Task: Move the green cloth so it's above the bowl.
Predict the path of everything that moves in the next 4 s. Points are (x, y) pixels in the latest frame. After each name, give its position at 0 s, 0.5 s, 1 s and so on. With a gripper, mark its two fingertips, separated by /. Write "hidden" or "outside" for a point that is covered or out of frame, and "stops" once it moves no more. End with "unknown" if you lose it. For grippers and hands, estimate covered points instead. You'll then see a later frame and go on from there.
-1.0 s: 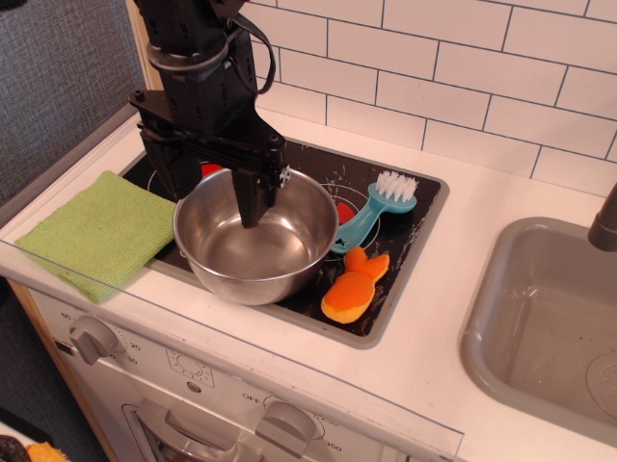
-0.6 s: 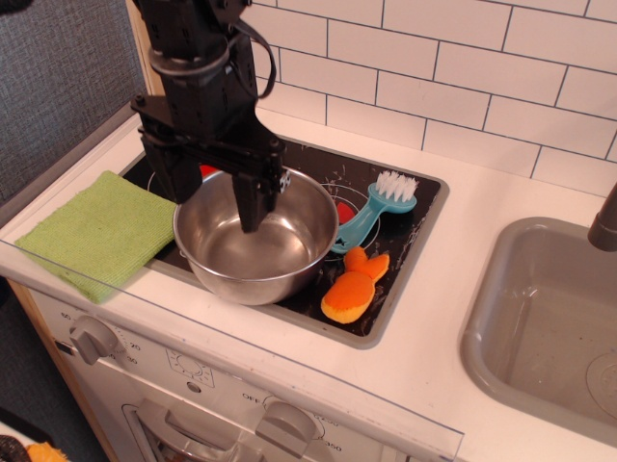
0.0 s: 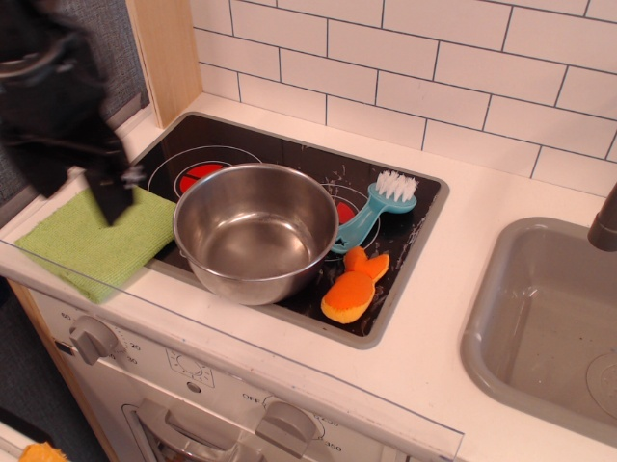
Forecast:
green cloth: (101, 234) (101, 234) (101, 235) (131, 198) (160, 162) (193, 154) (227, 146) (259, 157) (259, 157)
black robot gripper: (48, 194)/(112, 222) (60, 211)/(114, 239) (85, 213)/(133, 241) (117, 180)/(164, 203) (148, 148)/(195, 165) (181, 141)/(228, 156) (213, 135)/(261, 150) (237, 97)/(291, 114) (233, 110)/(288, 127)

